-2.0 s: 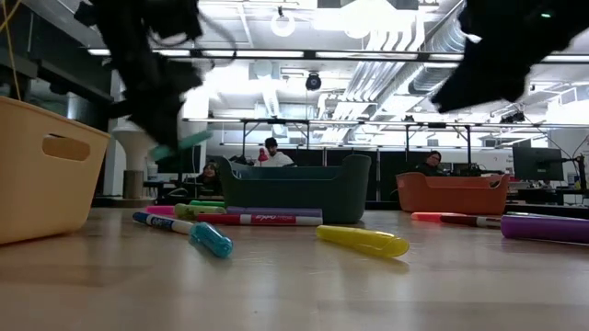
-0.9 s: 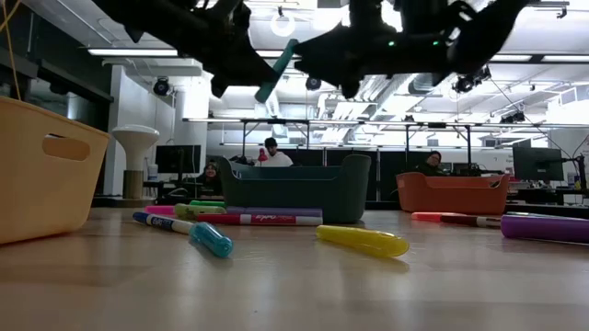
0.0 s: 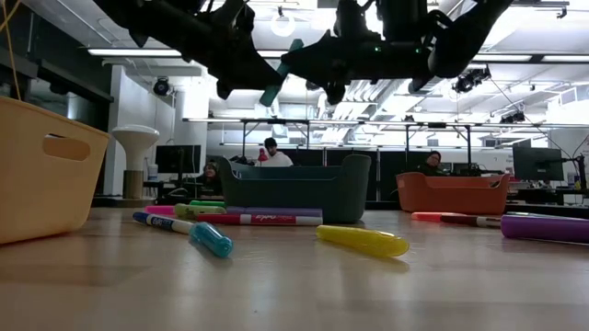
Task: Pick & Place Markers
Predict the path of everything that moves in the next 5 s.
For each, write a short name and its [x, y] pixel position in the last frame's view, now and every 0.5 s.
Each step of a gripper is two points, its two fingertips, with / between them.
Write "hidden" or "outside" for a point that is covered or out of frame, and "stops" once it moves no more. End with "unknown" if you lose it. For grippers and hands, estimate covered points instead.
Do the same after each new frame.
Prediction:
teal marker: [282, 73] [302, 97] [371, 120] [424, 147] [439, 172] hidden hidden hidden hidden hidden hidden
robot's left gripper: [281, 85]/[282, 82] [261, 95]/[266, 88] [198, 92]/[204, 92] [173, 94]/[179, 92] [168, 99]/[174, 96] [173, 91]/[178, 88] [205, 105]/[208, 104] [207, 149]/[206, 146] [217, 164]/[210, 164] [217, 181]/[210, 182] [222, 187]/[214, 189]
robot's right gripper: [282, 60]/[283, 64] [292, 88]/[293, 91] [371, 118]/[373, 118] [422, 148]/[423, 147] [433, 179]/[433, 178] [436, 181]/[435, 176] [415, 154]/[417, 153] [406, 145]/[406, 143] [400, 142]/[399, 140] [397, 140]/[394, 138] [396, 139]/[393, 138]

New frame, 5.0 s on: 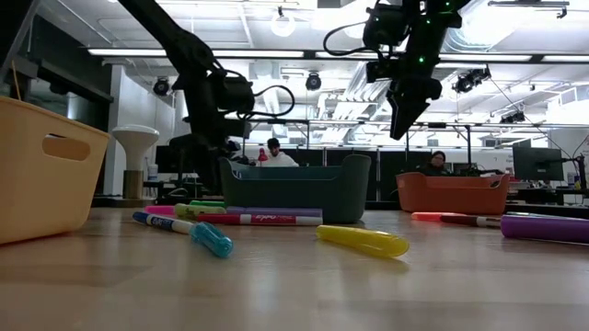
green marker: [214, 204] [211, 204] [208, 204] [201, 198] [212, 170] [256, 125] [301, 80] [303, 77] [303, 79] [304, 82] [307, 90]
robot's left gripper: [222, 187]/[214, 189] [215, 207]/[207, 208] [207, 214]/[203, 214] [200, 210]/[198, 210] [219, 169]/[218, 169] [274, 116]/[274, 116] [305, 78]/[305, 77] [308, 74]/[308, 73] [308, 75]/[308, 74] [308, 76]/[308, 75] [304, 86]/[306, 82]
robot's right gripper: [396, 139]/[393, 138] [397, 139]/[394, 138] [397, 139]/[394, 138] [401, 140]/[399, 139] [384, 163]/[383, 160] [335, 111]/[339, 114] [323, 51]/[327, 60] [314, 49]/[318, 57] [300, 59]/[304, 64] [303, 65]/[305, 66] [306, 76]/[308, 78]

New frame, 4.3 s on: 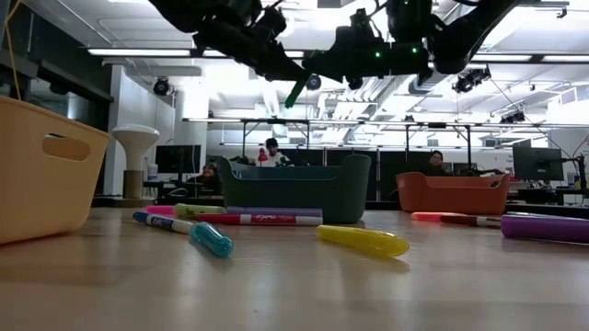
green marker: [303, 79] [306, 87] [321, 97] [343, 109] [375, 109] [408, 118] [440, 154] [451, 177] hidden hidden hidden
robot's left gripper: [308, 76]/[308, 75] [306, 82]/[307, 78] [293, 100]/[296, 98] [281, 124]/[282, 120] [270, 123]/[272, 118] [261, 120]/[262, 111] [258, 105]/[257, 95] [259, 104]/[257, 94] [259, 104]/[257, 94] [248, 103]/[247, 95] [226, 109]/[224, 105]
robot's right gripper: [303, 65]/[305, 67] [304, 68]/[306, 70] [312, 93]/[314, 94] [338, 95]/[340, 95] [365, 99]/[367, 98] [396, 113]/[397, 112] [425, 152]/[425, 150] [439, 179]/[438, 177] [441, 180]/[437, 172] [386, 138]/[392, 136] [318, 120]/[325, 121]

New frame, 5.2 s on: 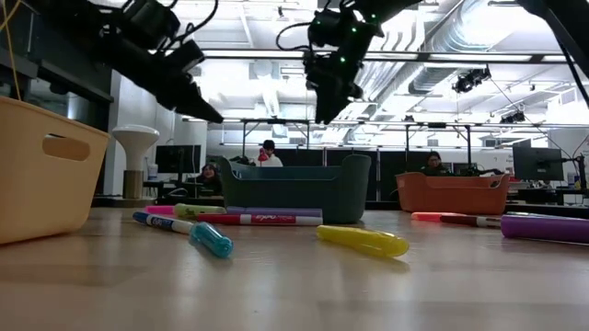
robot's left gripper: [225, 119]/[225, 119] [247, 143]/[244, 142] [247, 157]/[244, 157] [242, 174]/[235, 175] [258, 180]/[247, 183] [254, 200]/[244, 202] [257, 201]/[248, 203] [248, 207]/[244, 207] [247, 209]/[245, 209] [244, 215]/[243, 215] [244, 206]/[244, 206]
robot's right gripper: [320, 123]/[328, 124] [352, 138]/[359, 139] [395, 143]/[401, 143] [402, 136]/[409, 137] [382, 102]/[388, 108] [384, 71]/[389, 79] [387, 71]/[392, 80] stops

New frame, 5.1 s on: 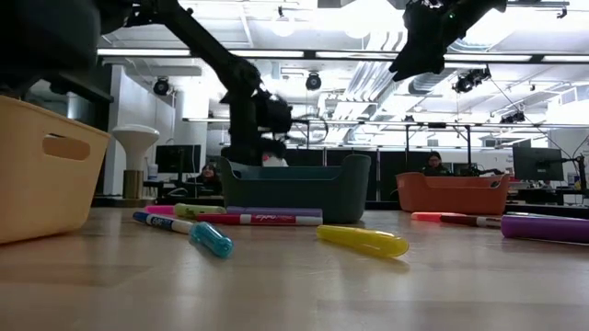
dark purple marker: hidden hidden [232, 125] [186, 105] hidden hidden hidden hidden hidden hidden hidden
robot's left gripper: [246, 199]/[246, 199] [237, 164]/[236, 164] [231, 126]/[231, 126] [187, 101]/[187, 100] [84, 96]/[83, 94] outside outside outside outside [92, 80]/[87, 71] [162, 106]/[160, 103]
robot's right gripper: [389, 72]/[392, 80] [389, 72]/[392, 80] [398, 79]/[402, 85] [399, 79]/[404, 86] [399, 79]/[405, 86] [399, 82]/[405, 88] [395, 80]/[400, 86] [395, 77]/[397, 84] stops

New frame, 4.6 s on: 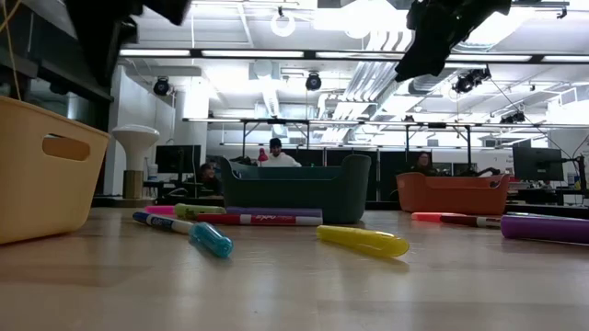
pink marker: [171, 211] [171, 211] [171, 211] [171, 211] [171, 211] [171, 211] [173, 211] [173, 211] [174, 208] [181, 166] [147, 117]
robot's left gripper: [108, 85]/[104, 78] [169, 113]/[167, 110] [167, 154]/[161, 151] [165, 179]/[154, 177] [164, 204]/[149, 203] [161, 220]/[145, 220] [155, 221]/[154, 221] [152, 221]/[151, 221] [163, 208]/[163, 208] [167, 170]/[167, 170] [140, 116]/[140, 116]
robot's right gripper: [394, 71]/[395, 80] [397, 74]/[398, 83] [402, 82]/[406, 91] [401, 81]/[405, 90] [402, 83]/[407, 92] [408, 88]/[414, 97] stops

